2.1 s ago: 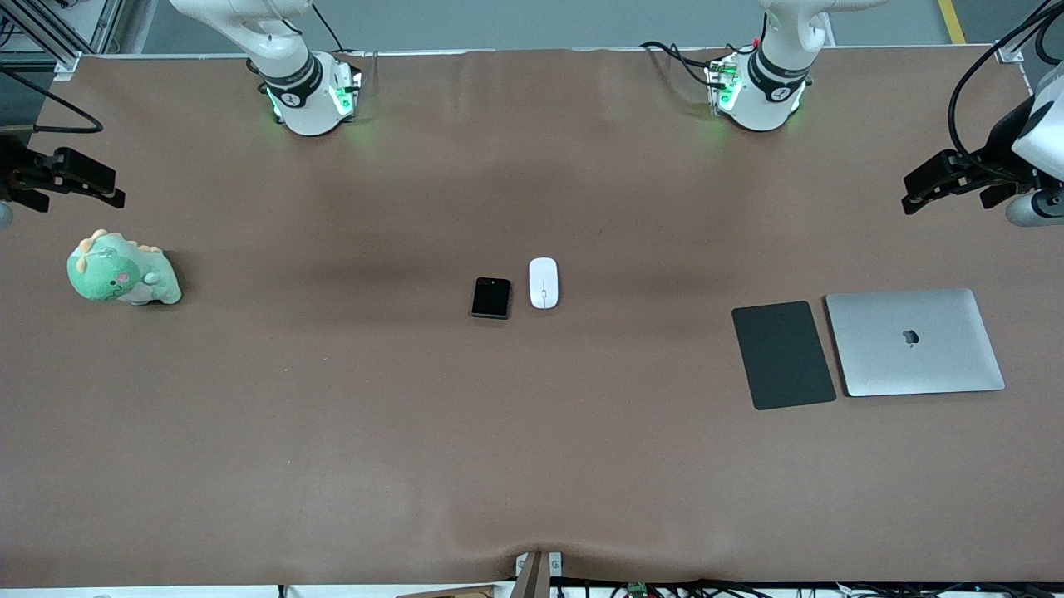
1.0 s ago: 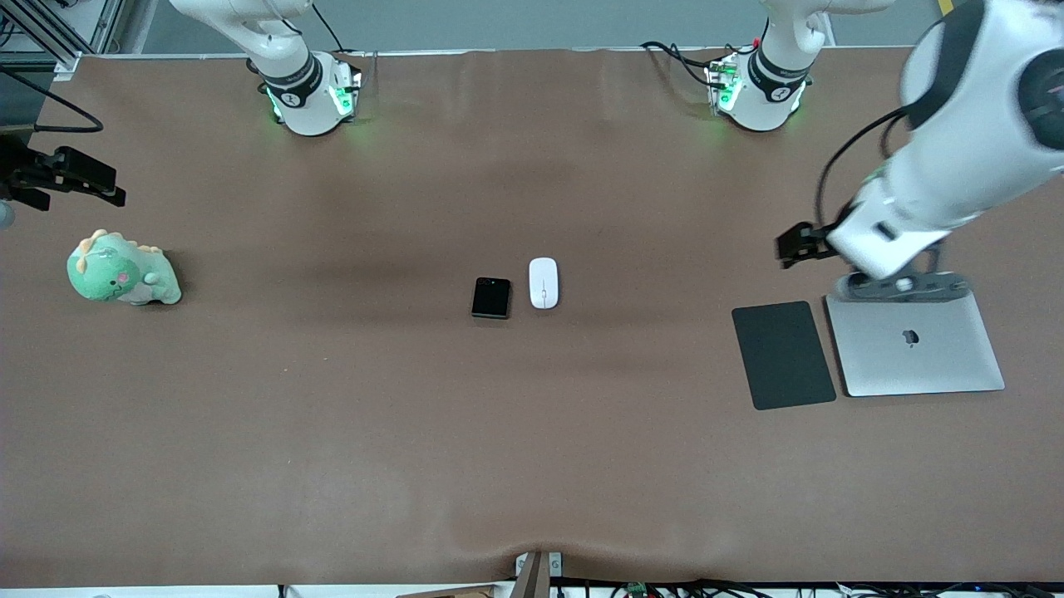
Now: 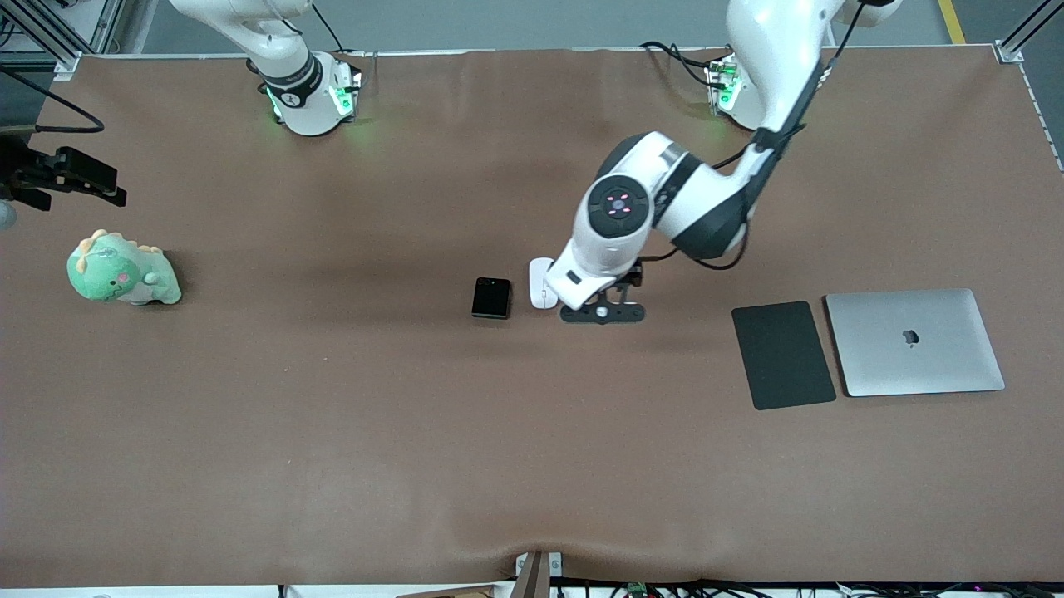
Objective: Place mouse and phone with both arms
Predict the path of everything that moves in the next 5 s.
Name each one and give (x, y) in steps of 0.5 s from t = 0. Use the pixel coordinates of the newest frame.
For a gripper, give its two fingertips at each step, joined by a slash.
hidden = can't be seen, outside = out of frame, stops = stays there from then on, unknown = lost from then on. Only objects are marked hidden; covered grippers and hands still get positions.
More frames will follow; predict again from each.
white computer mouse: (544, 282) hidden (544, 282) (544, 282) (544, 282) hidden hidden hidden (745, 366) (791, 360) (789, 355)
robot's left gripper: (566, 287)/(616, 286) (527, 278)/(571, 273) (521, 279)/(562, 275) (523, 284)/(562, 280) (528, 284)/(557, 281) (538, 295)/(565, 292) (567, 317)/(596, 314) (640, 353)/(671, 352) (737, 373)/(768, 372) (772, 363)/(802, 361) (776, 359)/(805, 358)
robot's right gripper: (52, 203)/(122, 199) (52, 203)/(122, 199) (52, 203)/(122, 199) (52, 203)/(122, 199) (52, 204)/(122, 199) (53, 202)/(123, 198) (53, 202)/(123, 198) (54, 202)/(124, 198) (56, 204)/(126, 199) (88, 216)/(157, 207) (137, 274)/(199, 265)

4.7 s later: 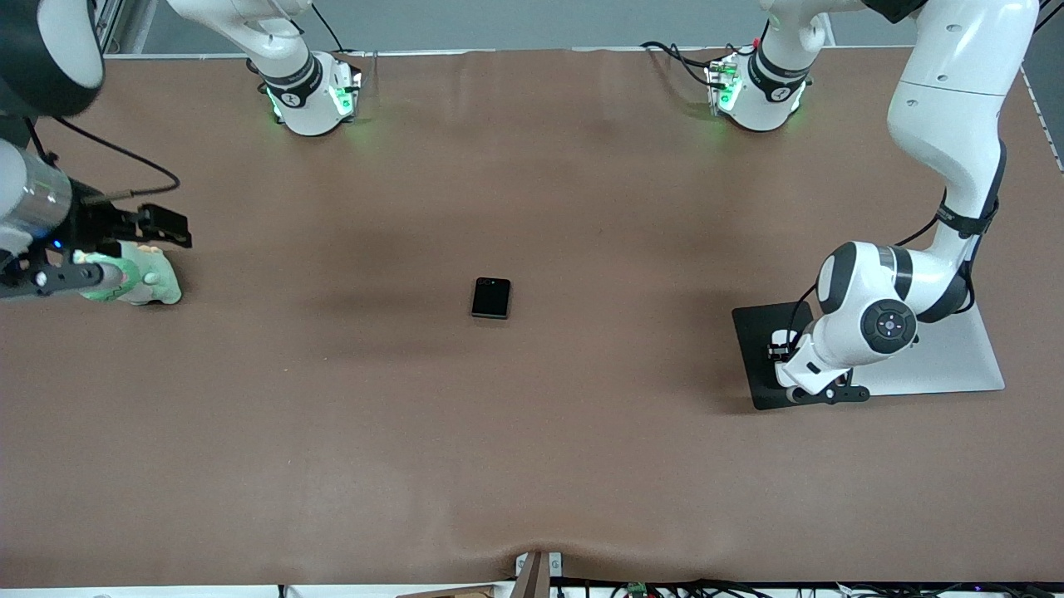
robot's left gripper: (772, 359)/(801, 358) (775, 358)/(804, 357) (770, 360)/(799, 359) (763, 363)/(806, 362) (795, 368)/(846, 366) (864, 351)/(926, 344) (903, 300)/(972, 289) (915, 258)/(990, 247) (910, 228)/(986, 220) (913, 219)/(987, 209) (914, 215)/(987, 205)
robot's right gripper: (120, 248)/(185, 238) (159, 303)/(218, 294) (224, 329)/(280, 319) (355, 322)/(407, 323) (401, 324)/(449, 326) (437, 326)/(483, 328) (453, 314)/(497, 318) (466, 301)/(508, 304) (475, 296)/(516, 300) (480, 291)/(518, 294) (461, 296)/(495, 301)

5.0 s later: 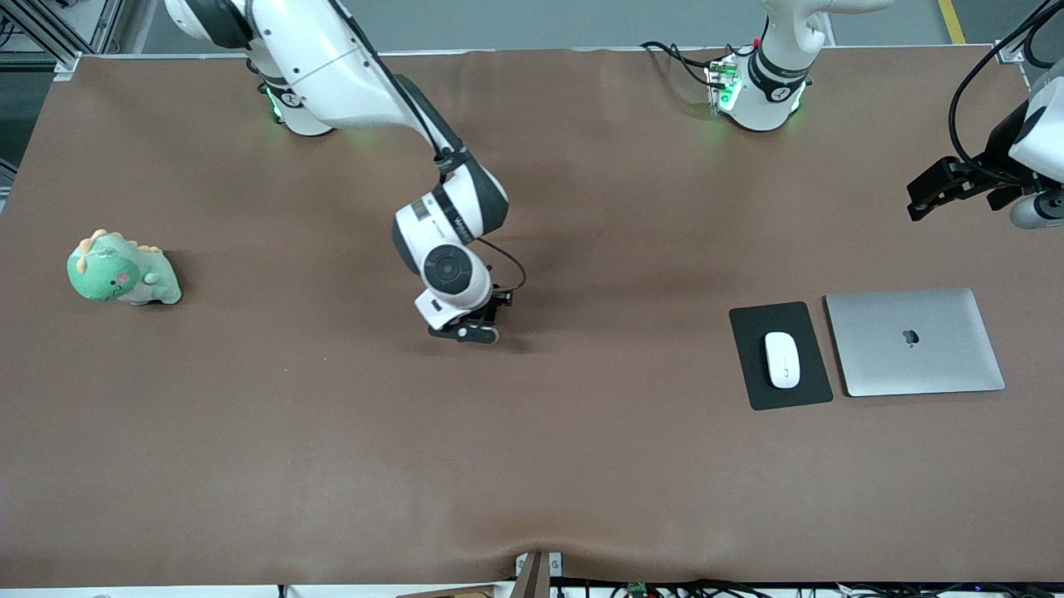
small black phone: (484, 301) (409, 295) (338, 289) (288, 283) (259, 280) stops
robot's right gripper: (466, 296)/(500, 300) (388, 294)/(425, 299) (323, 280)/(360, 285) (264, 277)/(299, 280) (247, 274)/(282, 274) (235, 278)/(267, 277) (236, 279)/(273, 277) (205, 302)/(248, 299) (157, 330)/(209, 323) (114, 319)/(176, 309) (60, 253)/(130, 242)

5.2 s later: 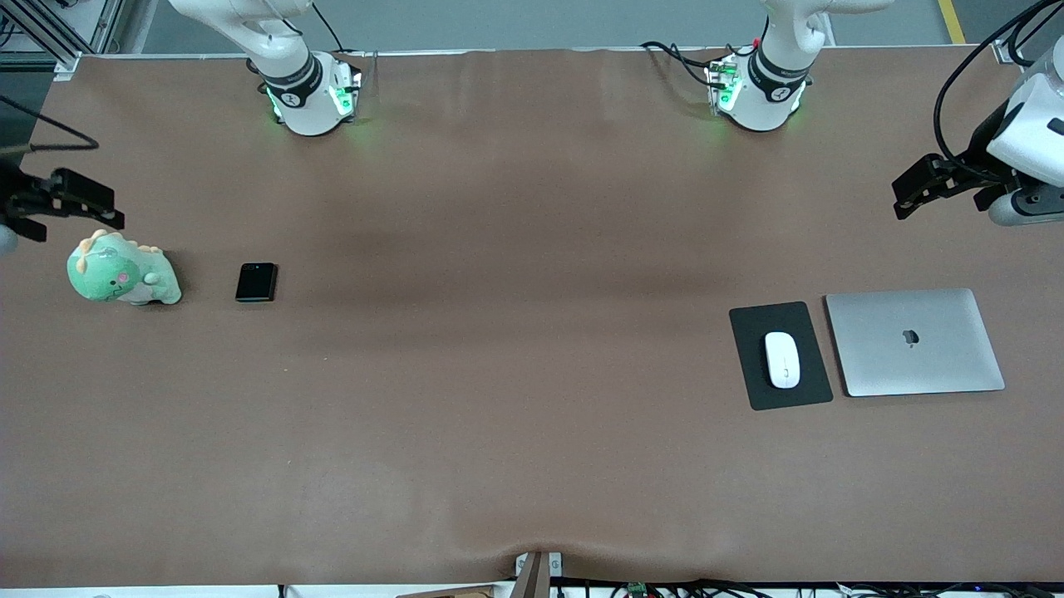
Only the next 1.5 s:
robot's right gripper: (47, 233)/(119, 221) (69, 200)/(139, 187) (65, 198)/(137, 184) (58, 200)/(130, 187)

